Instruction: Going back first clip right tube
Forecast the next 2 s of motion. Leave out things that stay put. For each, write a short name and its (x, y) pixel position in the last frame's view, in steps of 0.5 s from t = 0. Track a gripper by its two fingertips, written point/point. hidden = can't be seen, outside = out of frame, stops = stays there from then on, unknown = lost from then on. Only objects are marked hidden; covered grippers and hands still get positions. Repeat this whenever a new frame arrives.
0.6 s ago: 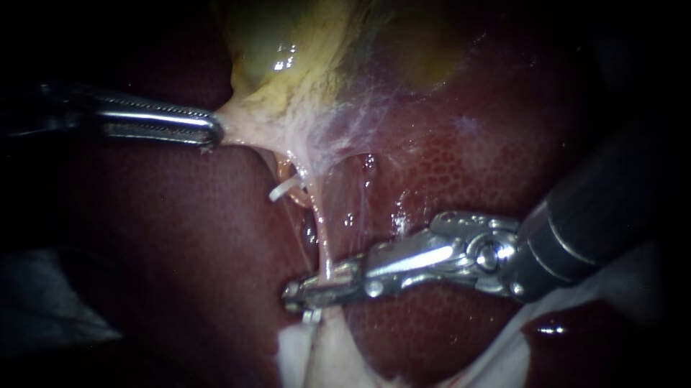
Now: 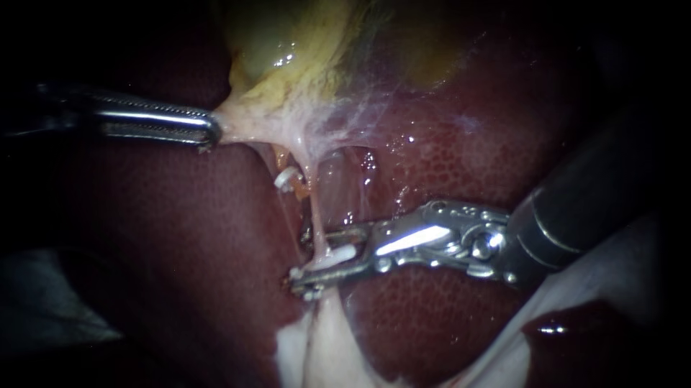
right gripper: (303, 236)/(290, 286) (338, 233)/(332, 289) (368, 219)/(367, 281) (391, 188)/(390, 258) (411, 184)/(410, 252)

